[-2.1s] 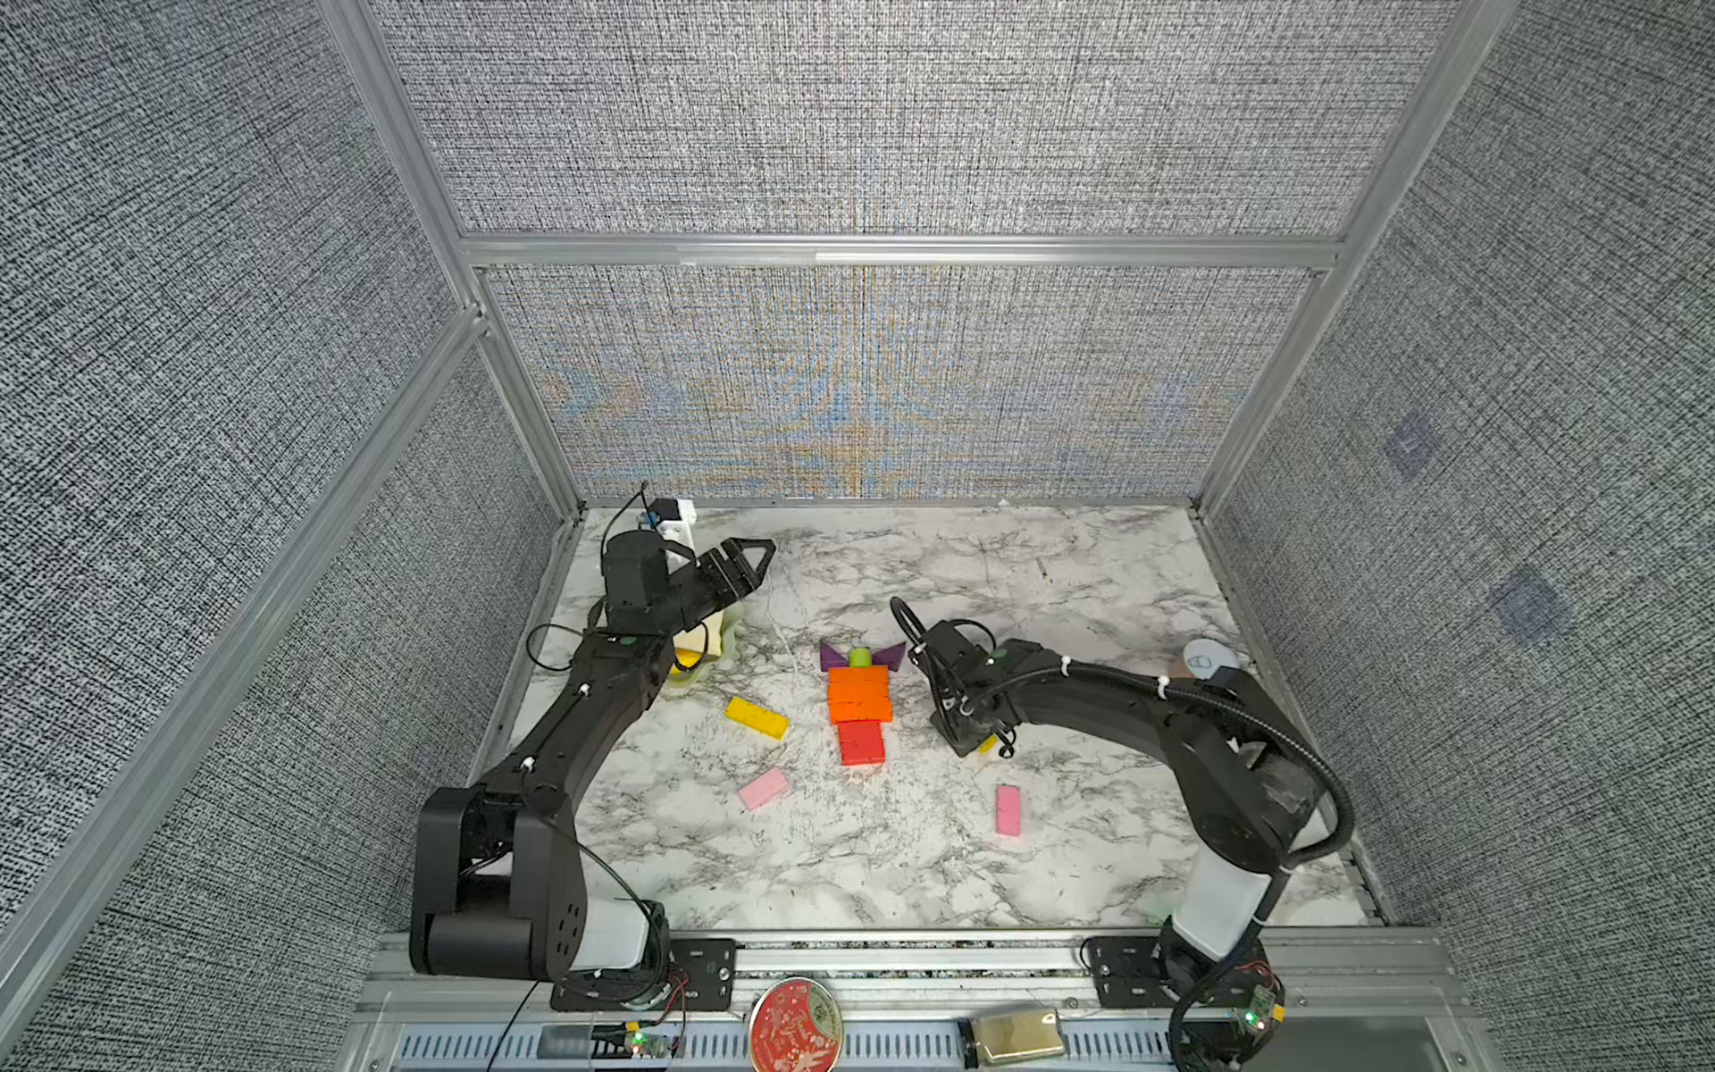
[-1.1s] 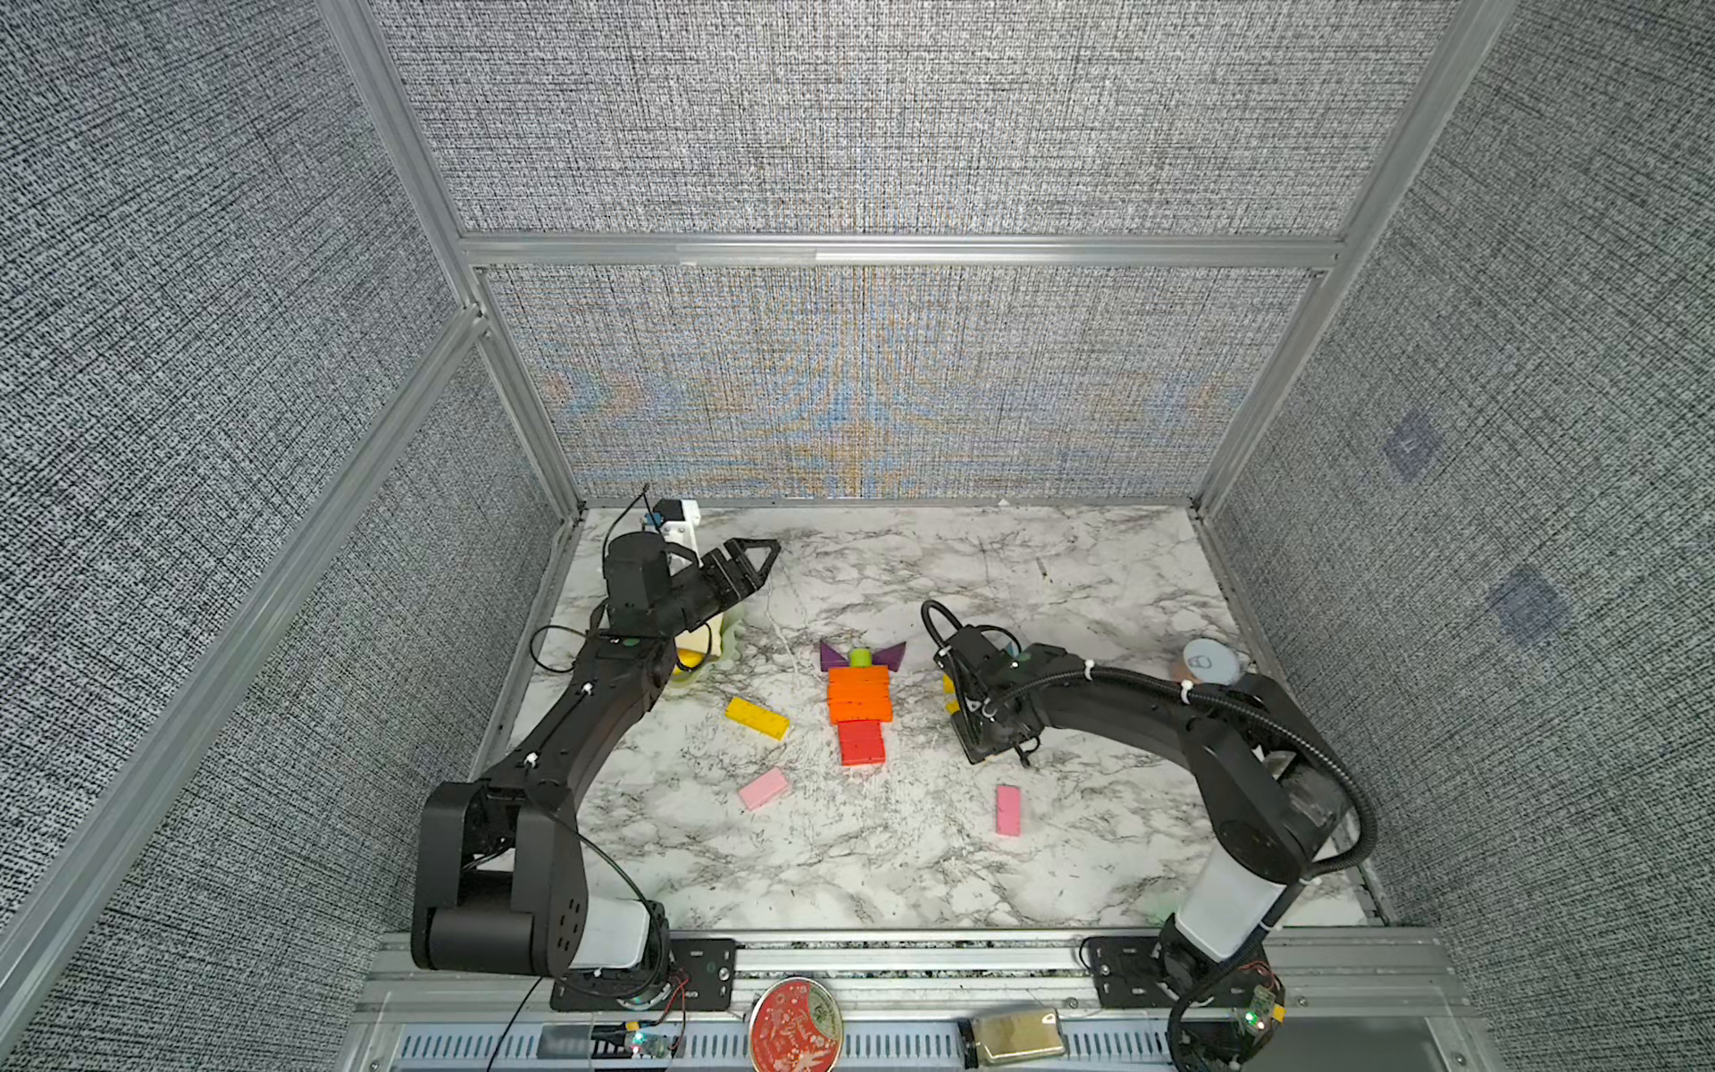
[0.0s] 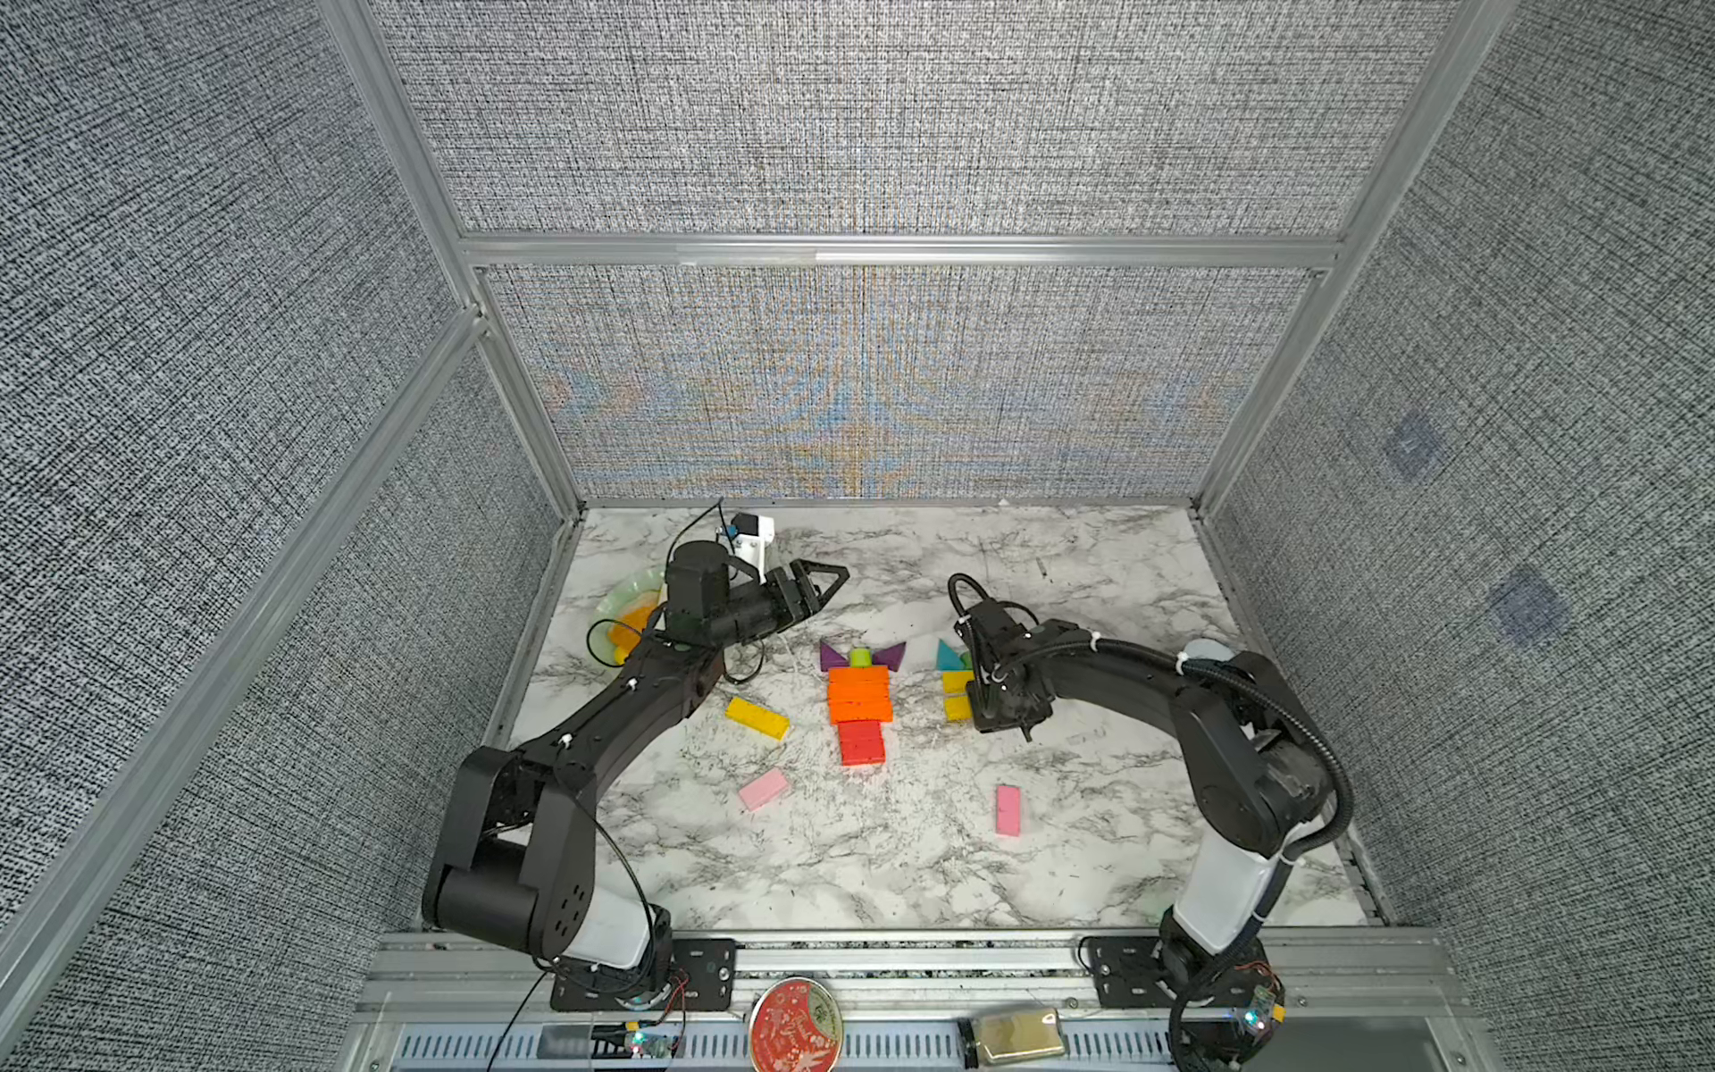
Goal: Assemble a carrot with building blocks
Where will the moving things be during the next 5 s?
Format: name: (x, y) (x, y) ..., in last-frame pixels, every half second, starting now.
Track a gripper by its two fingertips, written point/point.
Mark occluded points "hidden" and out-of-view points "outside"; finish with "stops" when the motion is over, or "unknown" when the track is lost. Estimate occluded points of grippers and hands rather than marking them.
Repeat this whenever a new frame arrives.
robot's right gripper: (985, 720)/(1011, 716) (965, 728)/(1003, 719) (961, 716)/(1005, 706) (966, 707)/(1010, 698) (949, 699)/(996, 687) (944, 698)/(991, 685) (974, 716)/(1016, 705) (995, 731)/(1026, 724) (990, 715)/(1020, 709) (987, 711)/(1017, 704) (976, 712)/(1005, 705)

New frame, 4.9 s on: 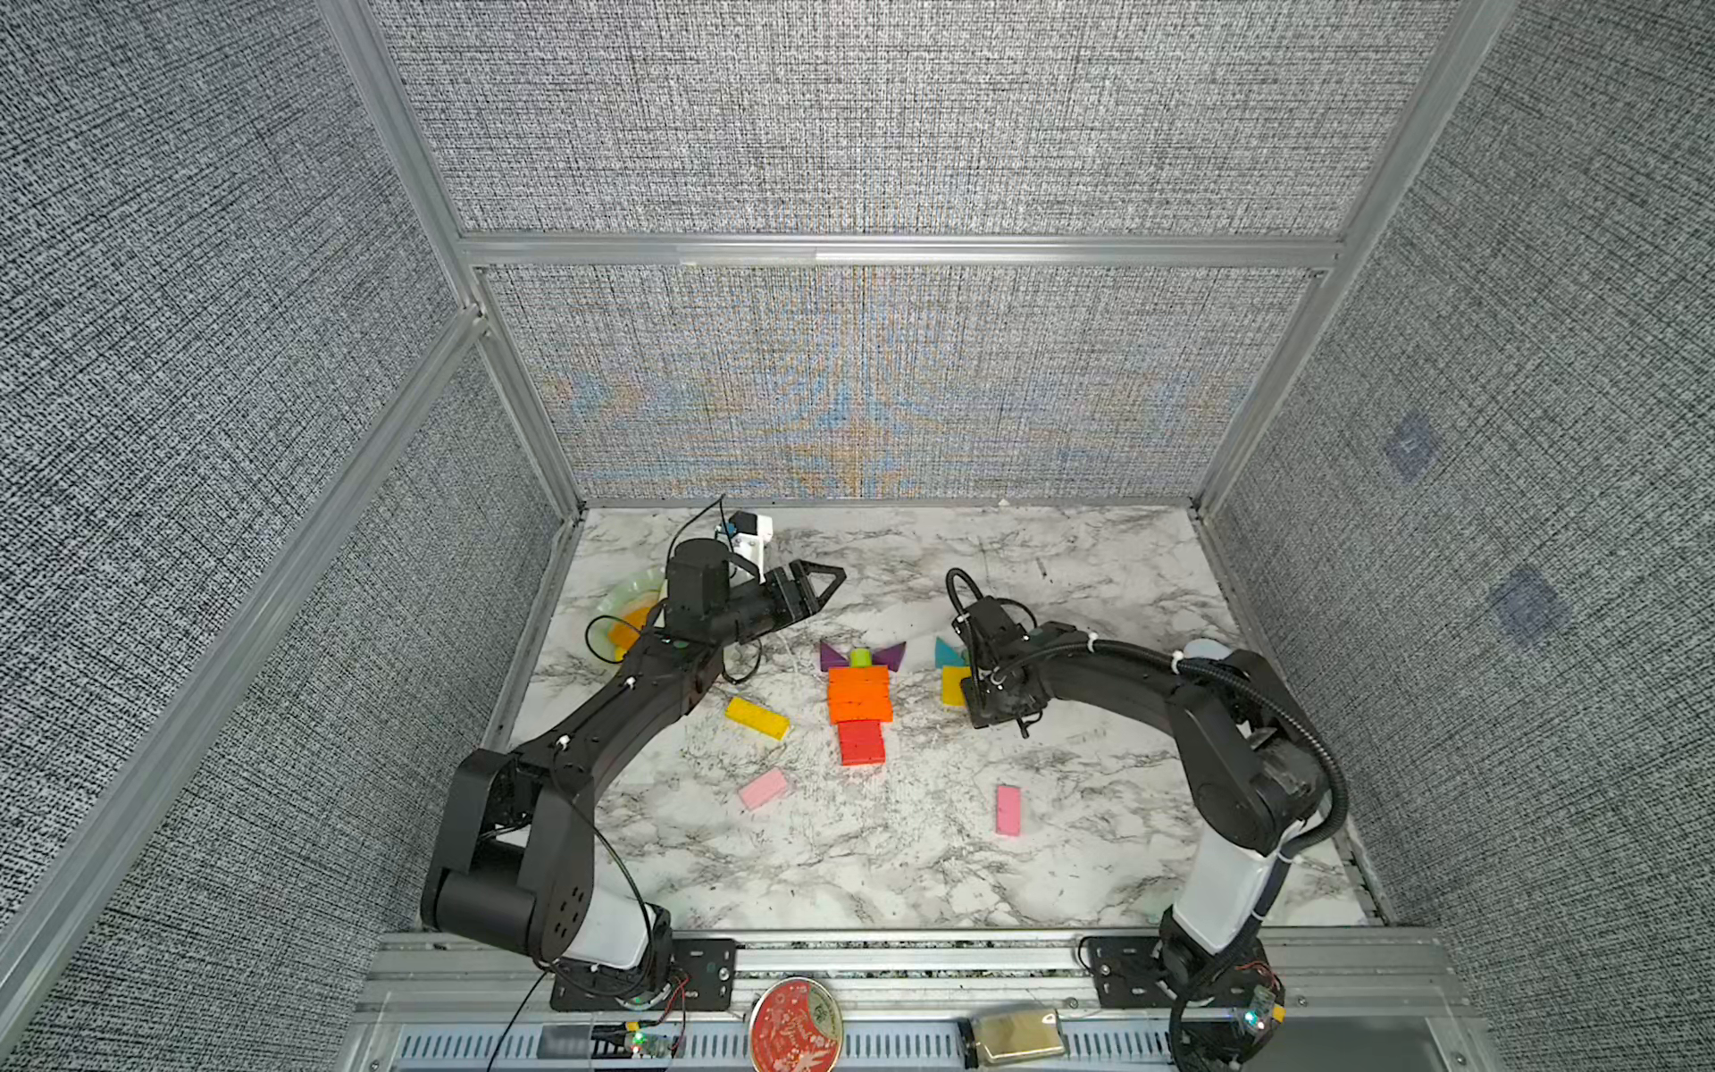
robot's left gripper: (814, 588)/(843, 574) (814, 588)/(843, 574) (805, 583)/(837, 570) (805, 582)/(836, 569) (805, 583)/(836, 570) (805, 583)/(836, 570) (806, 585)/(837, 572) (806, 585)/(837, 572) (790, 578)/(823, 565) (702, 554)/(741, 534) (694, 556)/(734, 537)
robot's right gripper: (976, 712)/(1006, 704) (966, 705)/(1000, 695) (936, 696)/(979, 683) (938, 696)/(981, 683) (942, 696)/(986, 683) (965, 695)/(1012, 690) (963, 698)/(1009, 700) (961, 698)/(1006, 701) (913, 689)/(951, 679) (781, 720)/(806, 697) (746, 740)/(775, 703)

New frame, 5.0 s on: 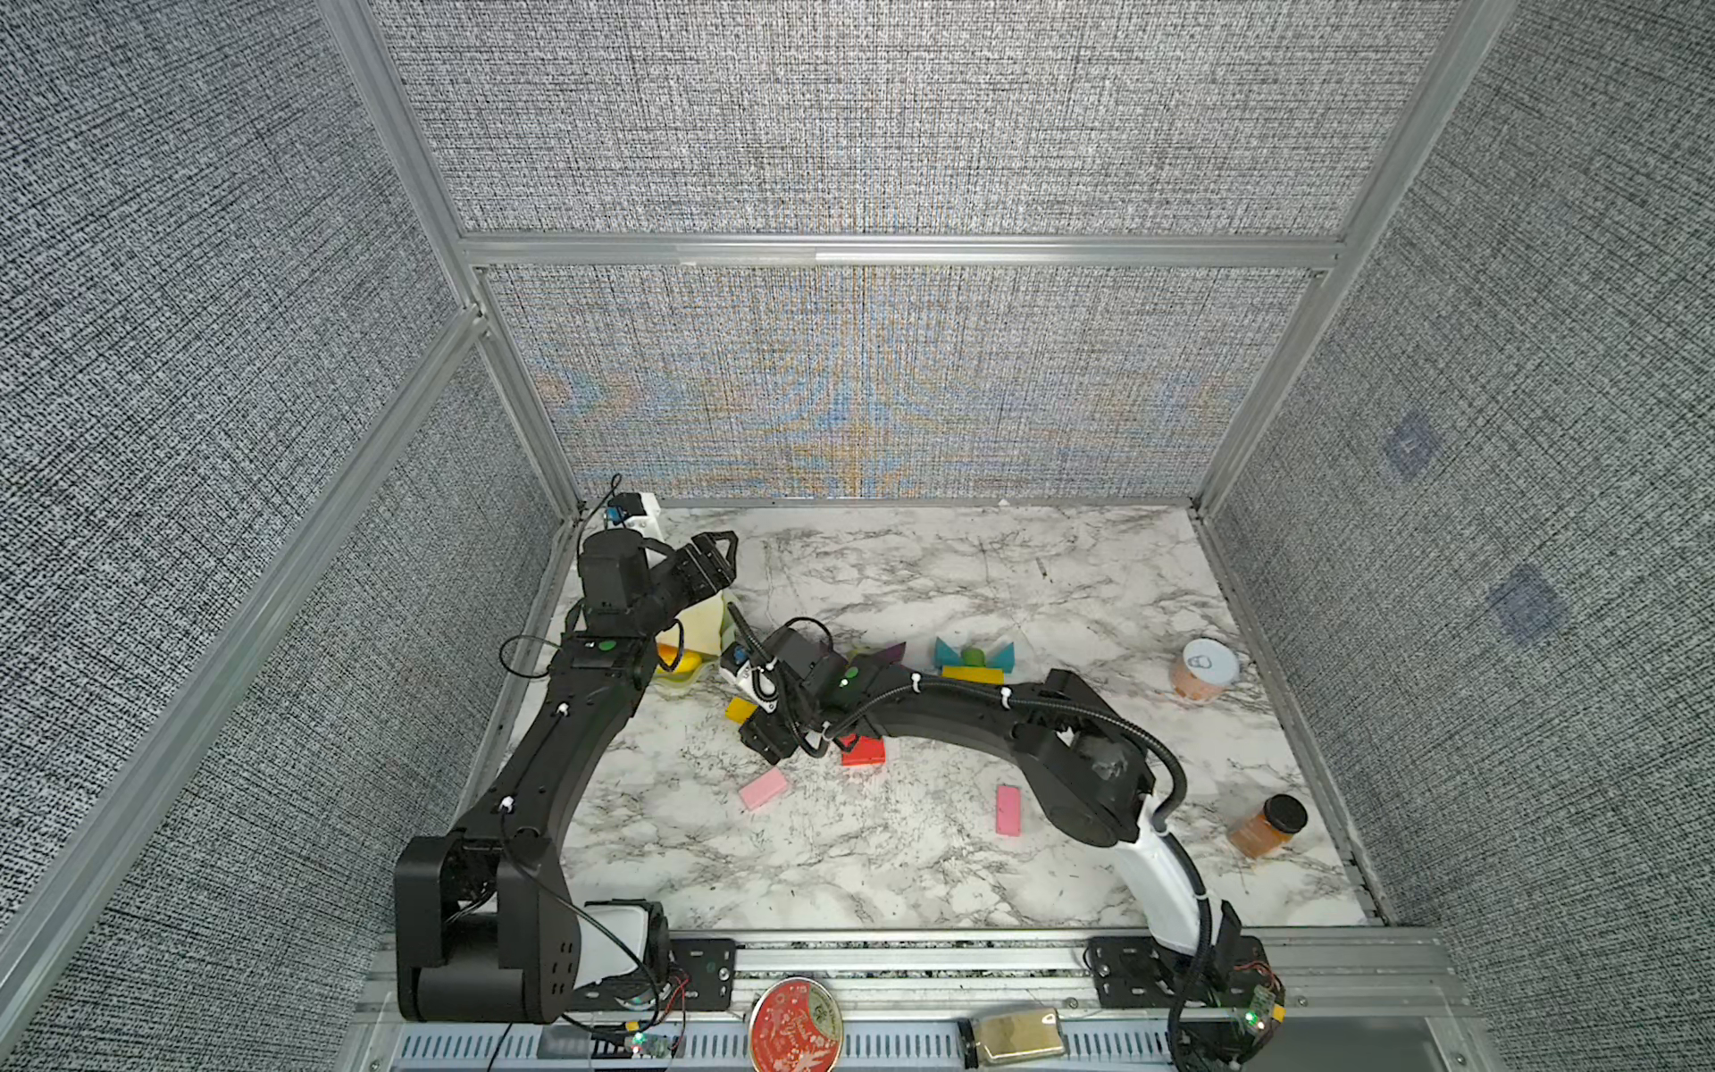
yellow rectangular block: (758, 718) (756, 721) (758, 716) (907, 708) (962, 733) (970, 733) (974, 732) (975, 729) (978, 729) (978, 719) (975, 713)
robot's left gripper: (694, 556)/(734, 537) (699, 556)/(736, 537) (697, 552)/(733, 532) (707, 553)/(740, 534) (725, 559)/(755, 539) (780, 572)/(809, 555) (798, 573)/(826, 559) (798, 573)/(826, 559) (826, 586)/(854, 574) stops
robot's right gripper: (746, 740)/(775, 703) (754, 736)/(768, 717) (761, 728)/(771, 713) (900, 725)/(914, 713) (967, 764)/(982, 755) (964, 760)/(999, 744) (994, 750)/(1031, 739) (983, 730)/(1022, 721) (985, 761)/(1025, 752) (985, 738)/(1023, 731) (982, 734)/(1014, 726)

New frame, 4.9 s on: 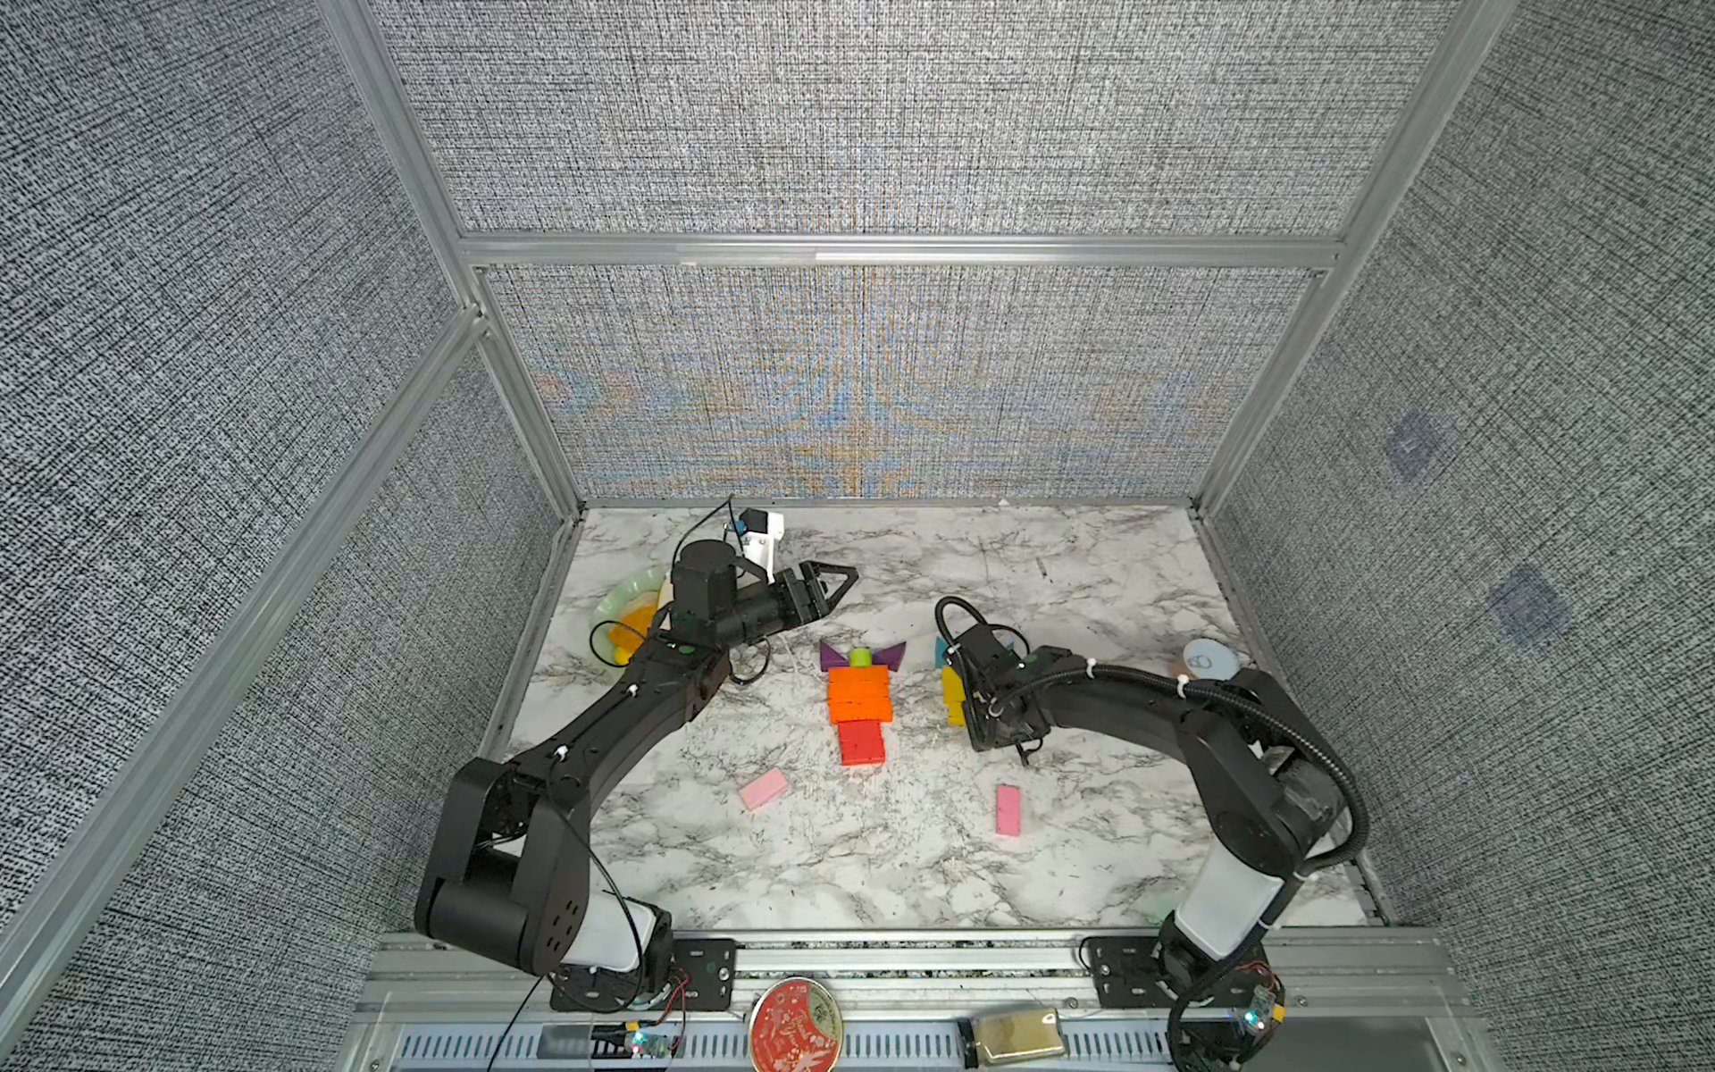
pink rectangular block: (1008, 809) (1008, 809) (1008, 809) (1008, 809) (1008, 809) (1008, 809) (1011, 814) (1004, 815) (976, 776) hidden hidden
robot's right gripper: (982, 733)/(1014, 725) (979, 731)/(1010, 721) (983, 731)/(1013, 720) (984, 728)/(1014, 717) (985, 728)/(1016, 718) (1006, 738)/(1052, 734) (1000, 806)/(1033, 804) (993, 808)/(1013, 806) (956, 757)/(972, 750) (953, 774)/(986, 757) (981, 759)/(1015, 747)

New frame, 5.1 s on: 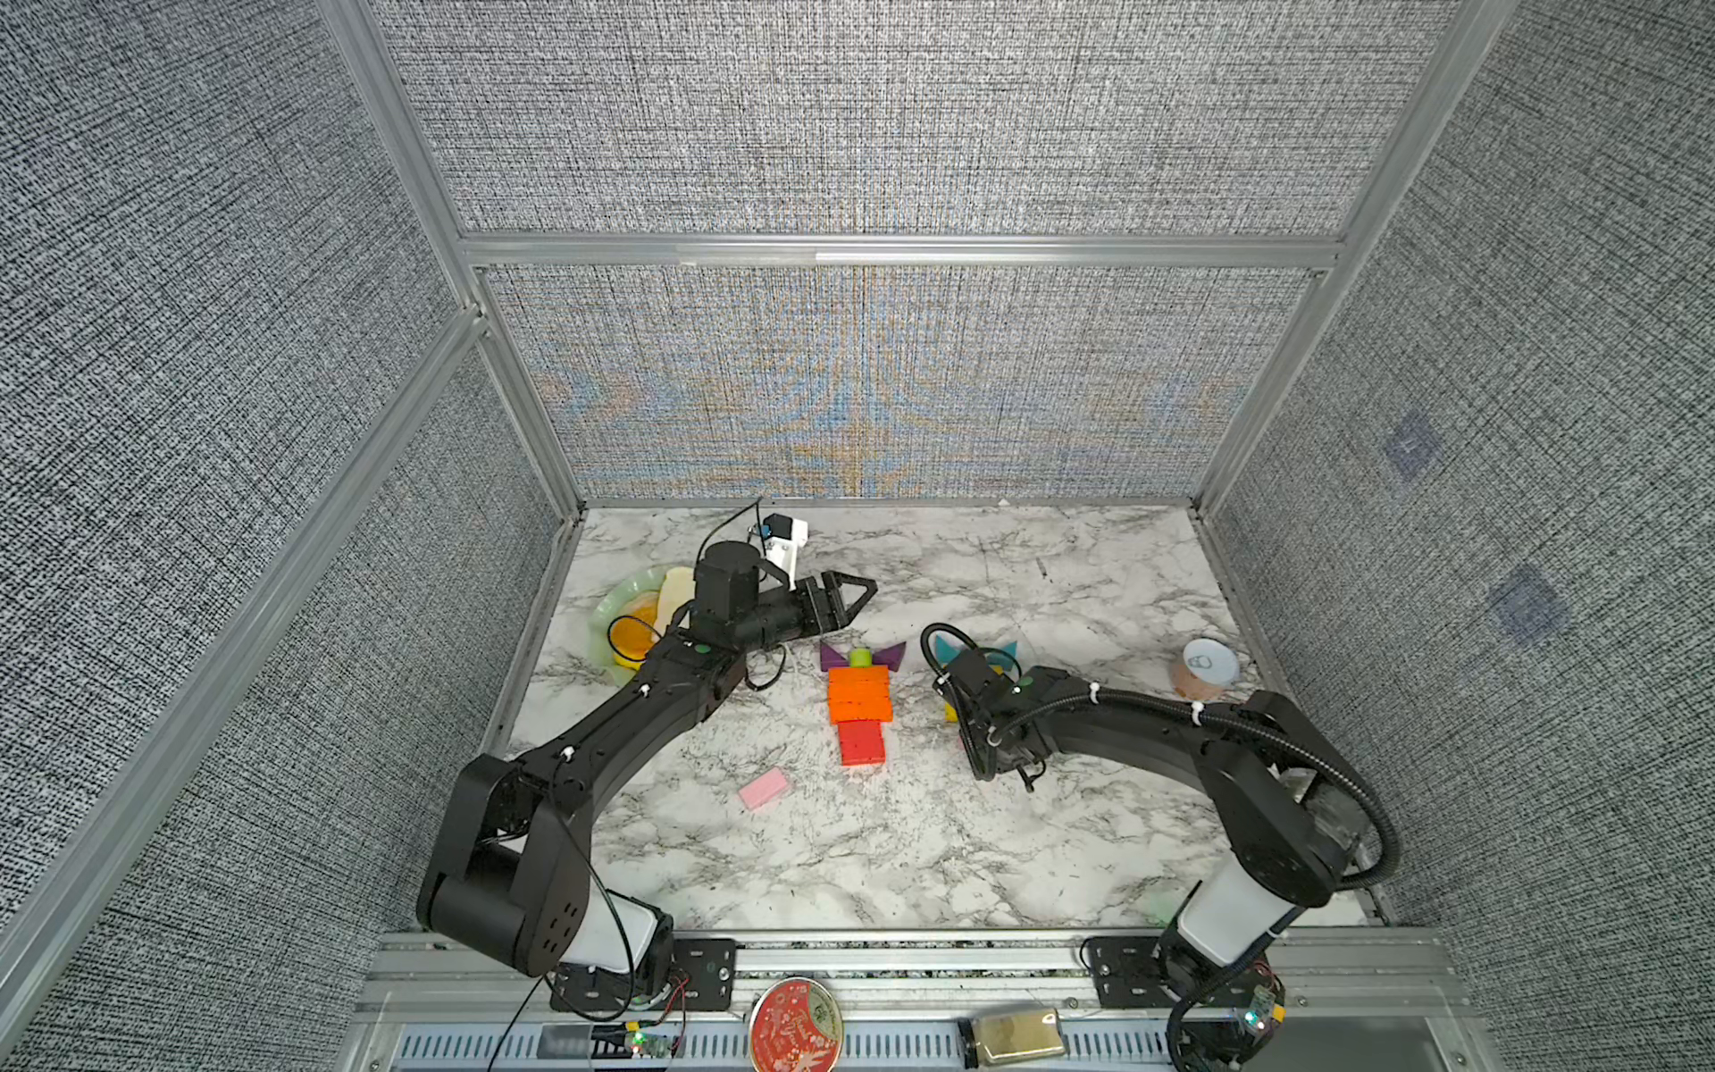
robot's left gripper: (843, 595)/(875, 587) (843, 595)/(875, 587) (843, 595)/(875, 587) (842, 596)/(874, 587) (700, 546)/(745, 528) (644, 550)/(698, 522) (651, 553)/(703, 525) (658, 554)/(707, 527) (685, 562)/(725, 536) (768, 583)/(801, 562) (780, 588)/(813, 568)
robot's right gripper: (982, 758)/(1017, 746) (990, 752)/(1025, 741) (983, 746)/(1017, 735) (968, 738)/(1003, 725) (771, 789)/(817, 750) (734, 804)/(791, 766) (743, 798)/(787, 771) (751, 793)/(787, 771) (832, 750)/(871, 734) (966, 773)/(1006, 767) (958, 756)/(996, 753)

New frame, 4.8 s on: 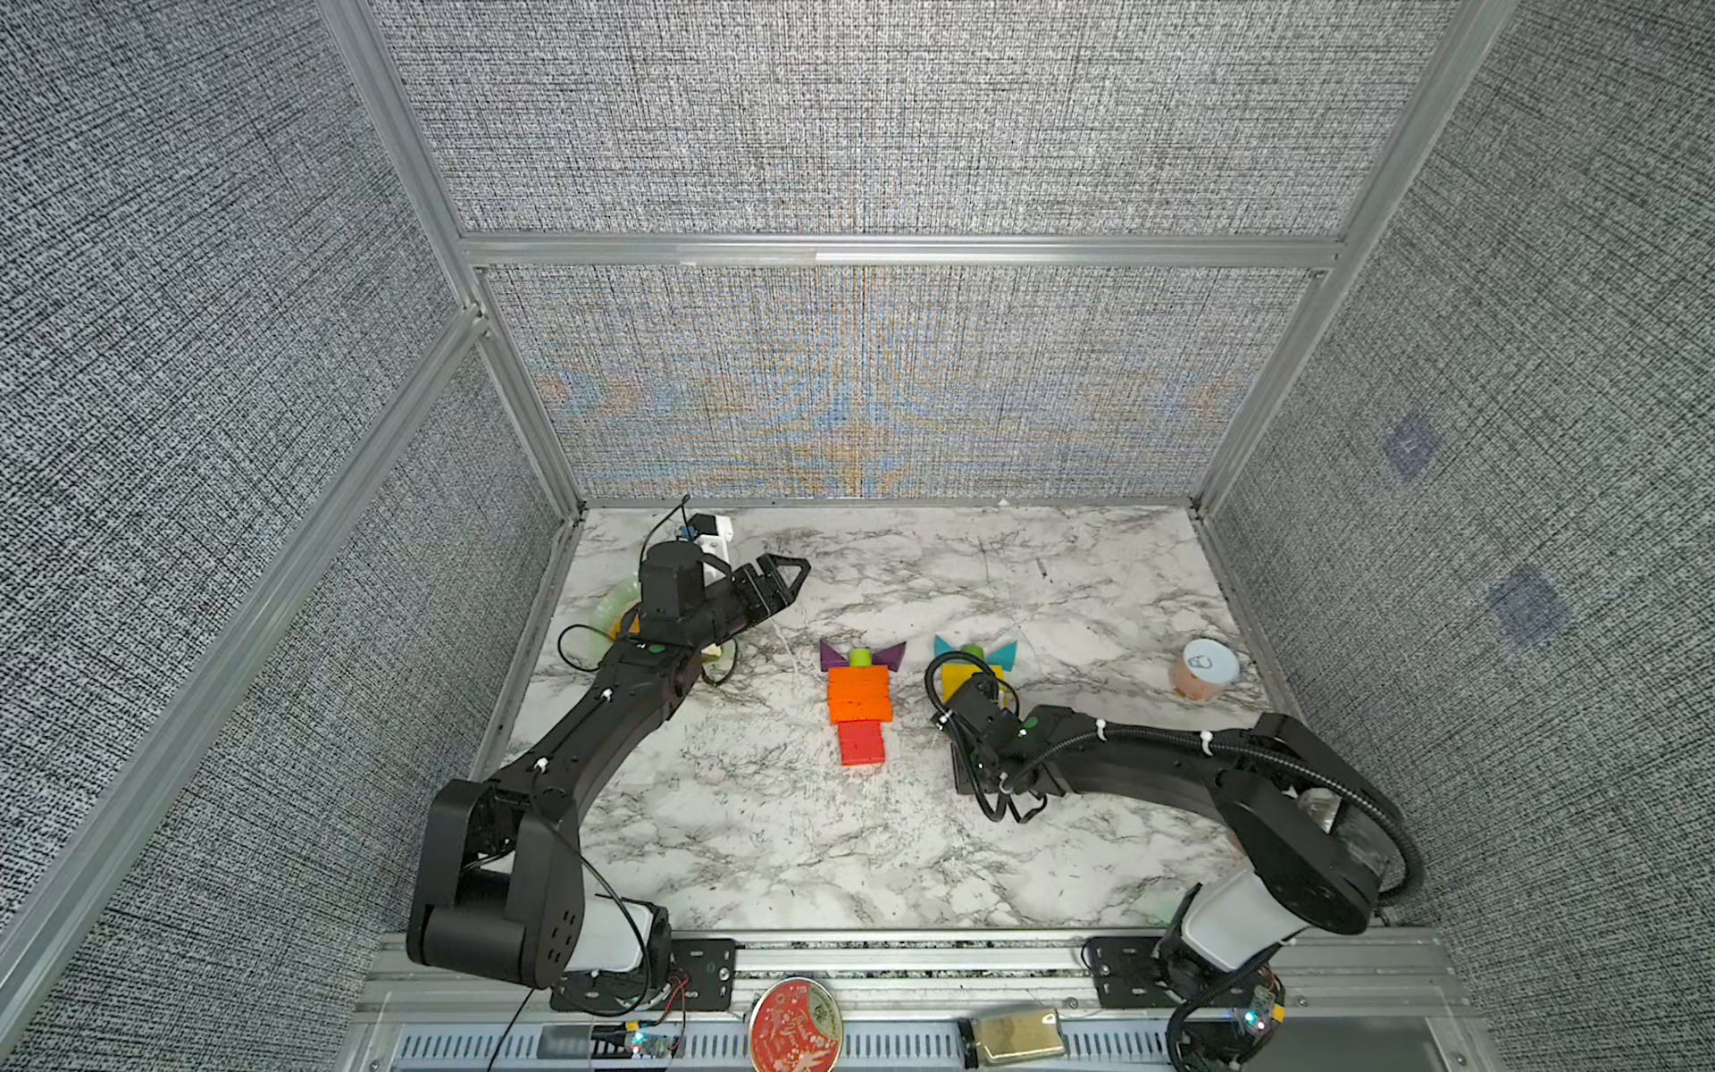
robot's left gripper: (775, 586)/(808, 565) (796, 592)/(827, 573) (799, 591)/(831, 573) (800, 591)/(832, 573) (815, 596)/(847, 579) (822, 595)/(854, 580) (822, 595)/(854, 580) (821, 595)/(854, 580) (821, 595)/(854, 580) (786, 552)/(829, 547) (685, 540)/(748, 534)
robot's right gripper: (965, 768)/(1005, 764) (952, 753)/(998, 750) (955, 762)/(1008, 757) (956, 766)/(1008, 761) (973, 778)/(1026, 768) (973, 767)/(1026, 759) (975, 766)/(1028, 756) (995, 770)/(1044, 760) (994, 764)/(1043, 754) (993, 656)/(1054, 650) (1047, 629)/(1077, 635)

